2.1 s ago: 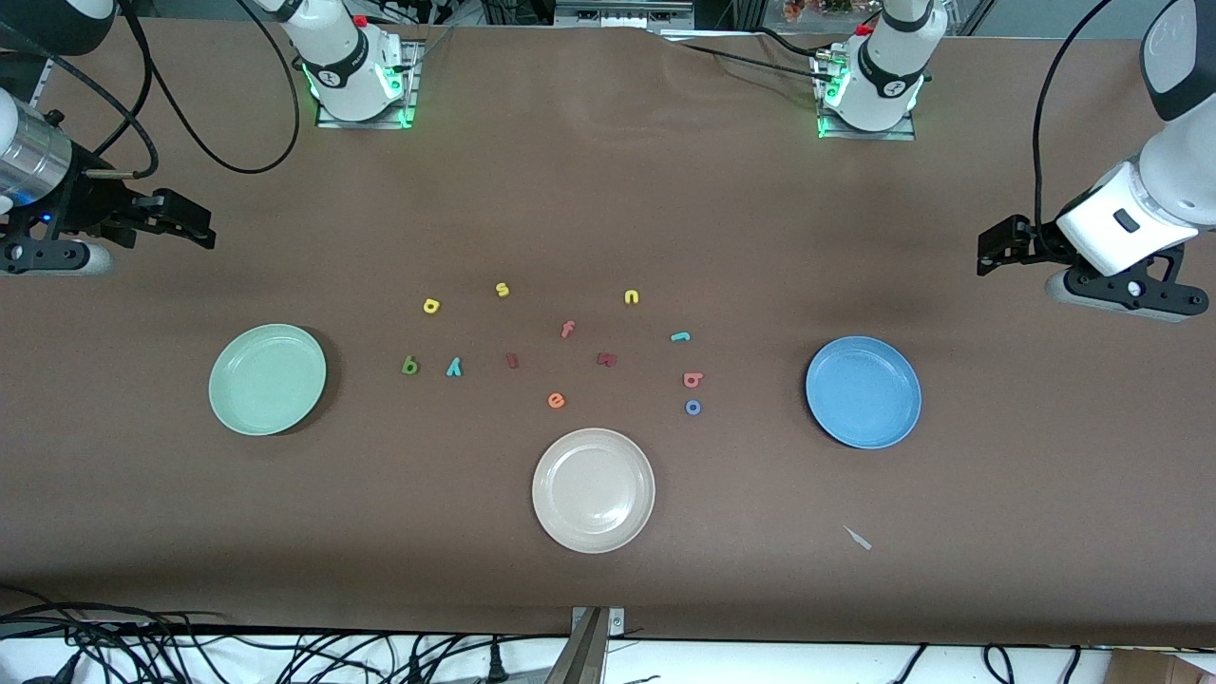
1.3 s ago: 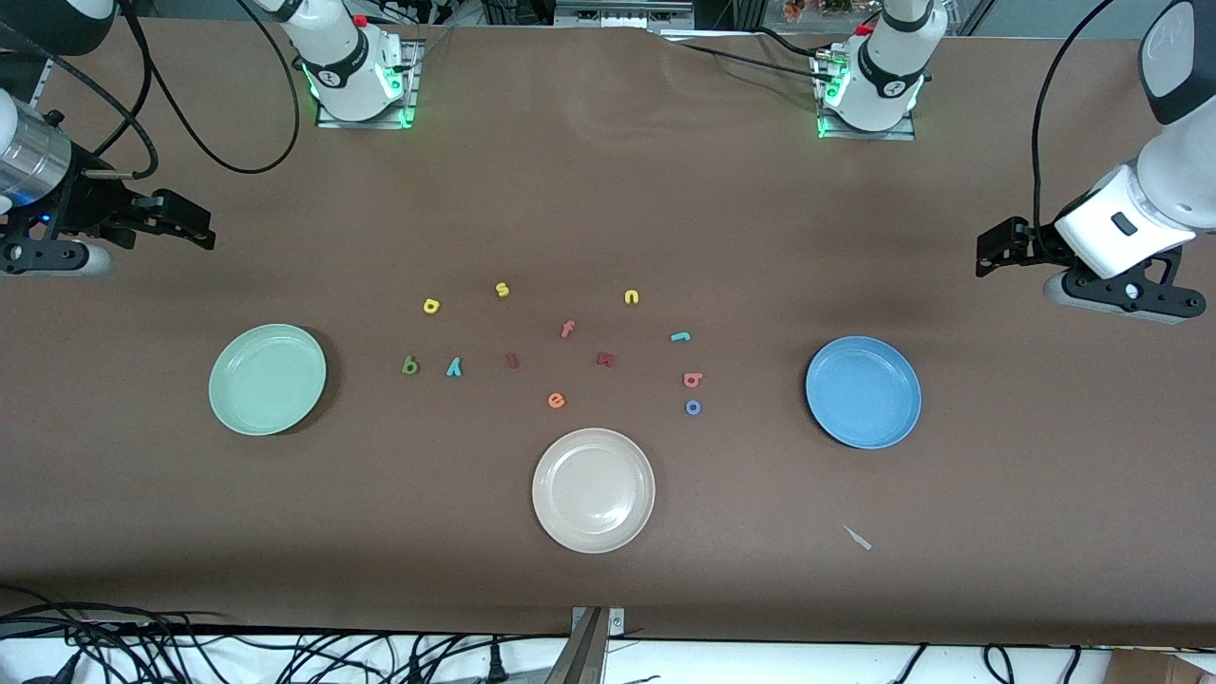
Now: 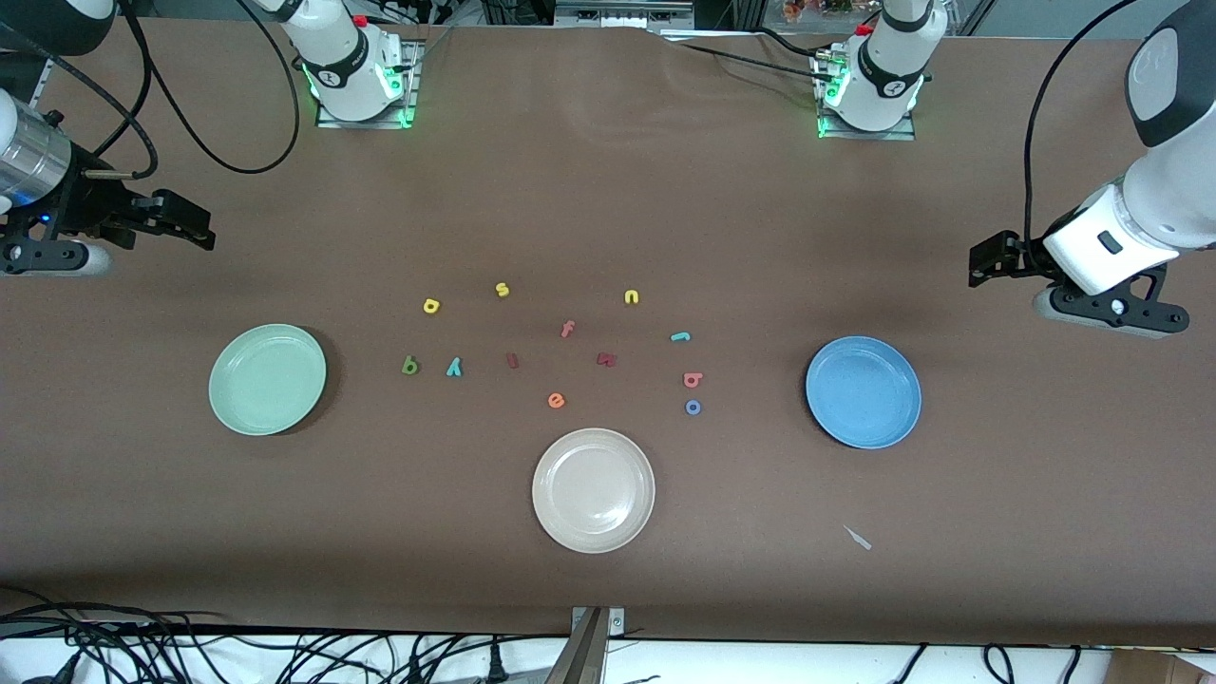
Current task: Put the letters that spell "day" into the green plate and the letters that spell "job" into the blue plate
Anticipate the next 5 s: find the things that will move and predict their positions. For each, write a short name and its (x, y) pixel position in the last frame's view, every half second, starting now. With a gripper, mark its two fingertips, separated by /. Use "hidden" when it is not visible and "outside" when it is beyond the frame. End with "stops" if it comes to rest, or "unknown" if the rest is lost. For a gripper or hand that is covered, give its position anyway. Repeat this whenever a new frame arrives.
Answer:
robot's left gripper: (973, 280)/(1045, 293) (974, 282)/(1046, 296) (975, 280)/(1047, 293) (971, 280)/(1042, 294) (984, 283)/(1056, 295) (980, 283)/(1052, 295) (979, 283)/(1050, 295) (979, 283)/(1050, 295) (958, 286)/(1029, 302) (880, 303)/(944, 323) (782, 346)/(843, 368)
robot's right gripper: (136, 243)/(209, 243) (136, 243)/(209, 243) (136, 243)/(209, 244) (136, 243)/(209, 244) (136, 243)/(209, 244) (136, 243)/(209, 244) (136, 243)/(208, 244) (136, 243)/(208, 244) (136, 244)/(208, 244) (136, 244)/(209, 244) (159, 269)/(228, 270)

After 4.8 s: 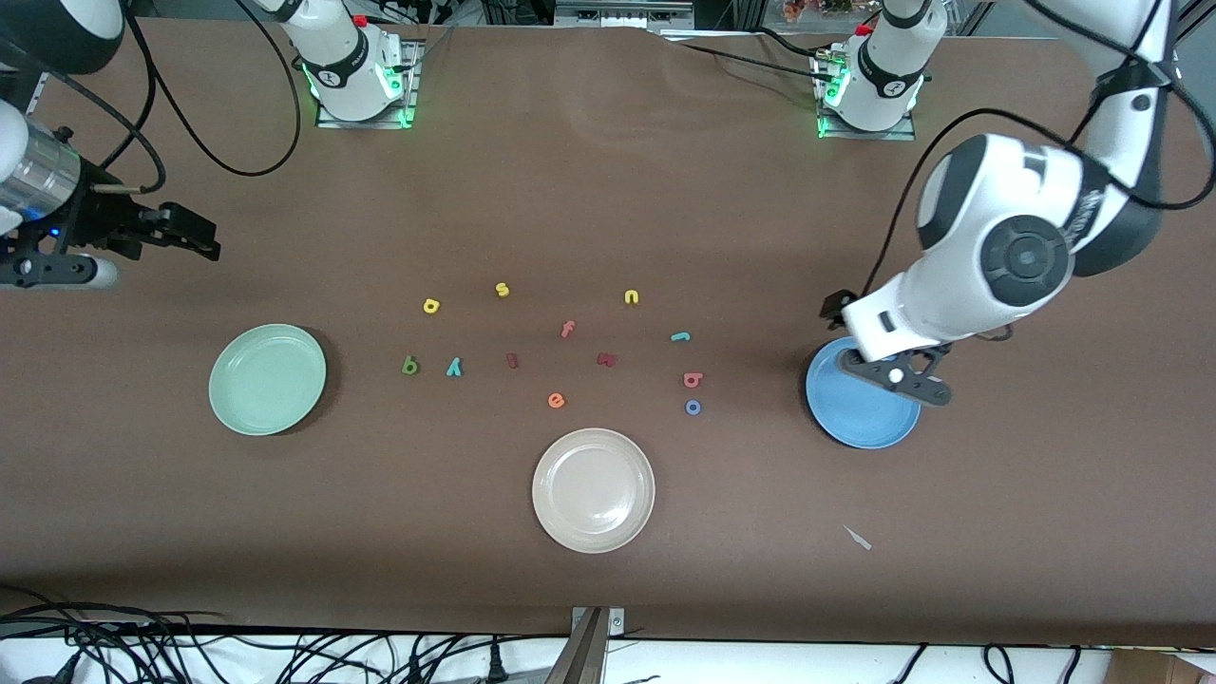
blue letter o: (693, 407) hidden hidden hidden hidden hidden hidden hidden hidden (825, 393) (825, 393)
robot's left gripper: (835, 323)/(895, 347) (731, 367)/(788, 385) (670, 374)/(722, 385) (665, 390)/(711, 400) (672, 396)/(708, 406) (678, 405)/(693, 409) (720, 413)/(734, 417) (807, 396)/(822, 401) (815, 387)/(844, 396) (740, 371)/(792, 382) (681, 369)/(732, 376)
robot's right gripper: (143, 253)/(214, 254) (181, 276)/(248, 275) (238, 287)/(303, 285) (312, 308)/(372, 307) (350, 333)/(404, 334) (371, 347)/(420, 351) (381, 360)/(427, 365) (388, 368)/(428, 372) (396, 369)/(424, 371) stops

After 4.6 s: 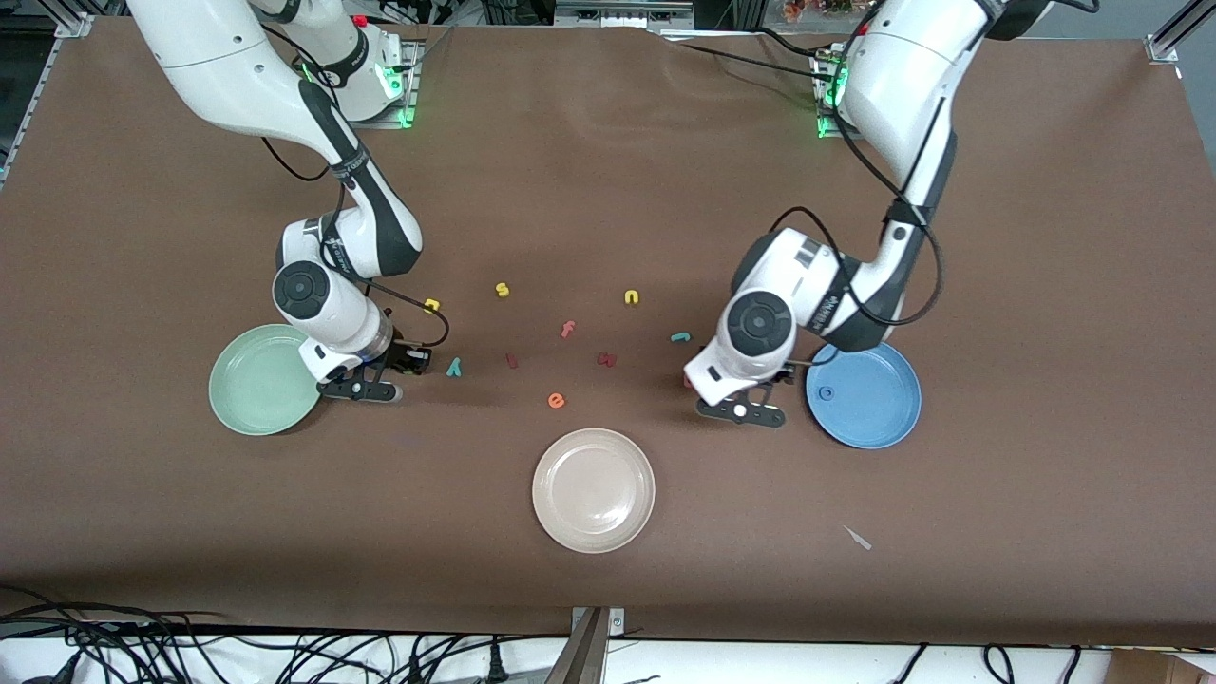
pink letter b: (692, 380) hidden hidden hidden (701, 424) hidden hidden hidden hidden hidden hidden
robot's left gripper: (718, 369)/(771, 377) (679, 373)/(728, 380) (668, 371)/(708, 378) (680, 373)/(696, 376) (699, 382)/(703, 382) (689, 396)/(714, 400) (672, 399)/(720, 413) (674, 410)/(714, 424) (687, 415)/(710, 424) (704, 425)/(719, 430) (782, 411)/(797, 417)
robot's right gripper: (403, 369)/(417, 371) (401, 367)/(415, 368) (363, 368)/(378, 369) (284, 374)/(300, 372) (263, 378)/(299, 374) (303, 356)/(355, 357) (355, 330)/(405, 337) (392, 316)/(438, 325) (402, 305)/(447, 314) (411, 300)/(450, 307) (417, 300)/(446, 305)

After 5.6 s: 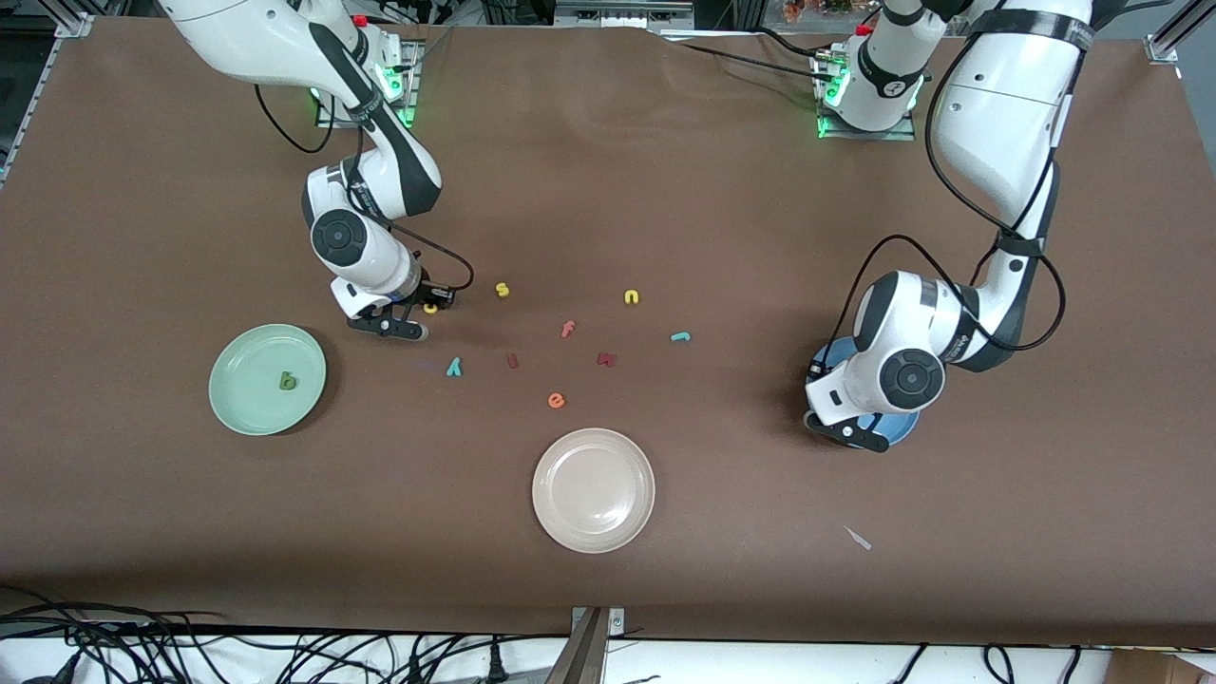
yellow letter a: (431, 306) (431, 306) (420, 315) (382, 333) (317, 354) (307, 372) hidden hidden (308, 378) stops
robot's left gripper: (827, 380)/(843, 385) (807, 369)/(854, 386) (706, 333)/(758, 339) (666, 338)/(713, 322) (661, 341)/(693, 305) (669, 350)/(677, 303) (673, 349)/(677, 313) (679, 346)/(680, 335) (686, 352)/(688, 345) (726, 359)/(730, 352) (802, 369)/(809, 364)
robot's right gripper: (423, 301)/(442, 305) (426, 303)/(439, 305) (424, 308)/(437, 310) (376, 332)/(391, 334) (307, 352)/(323, 351) (269, 371)/(305, 366) (304, 370)/(357, 370) (373, 360)/(424, 365) (413, 369)/(462, 377) (426, 369)/(470, 376) (438, 369)/(469, 374)

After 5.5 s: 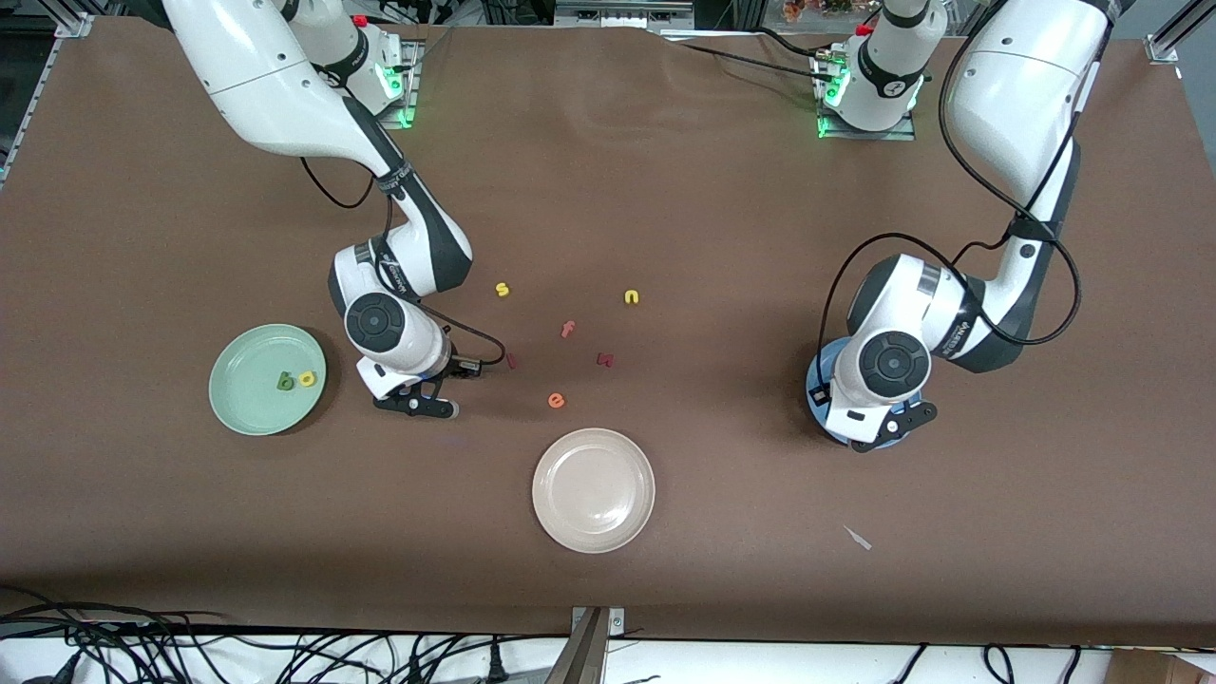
robot's left gripper: (837, 384)/(849, 378) (830, 397)/(877, 376) (837, 383)/(896, 365) (874, 347)/(945, 339) (964, 255)/(1042, 268) (965, 231)/(1038, 248) (980, 224)/(1058, 241) (973, 237)/(1049, 251) (965, 250)/(1040, 260) (966, 256)/(1042, 267) (971, 275)/(1047, 285)
robot's right gripper: (448, 371)/(461, 373) (446, 374)/(460, 376) (402, 386)/(416, 387) (307, 389)/(321, 389) (266, 372)/(295, 372) (248, 360)/(304, 359) (244, 338)/(305, 331) (208, 279)/(281, 267) (150, 229)/(228, 223) (132, 232)/(210, 229) (131, 228)/(209, 225)

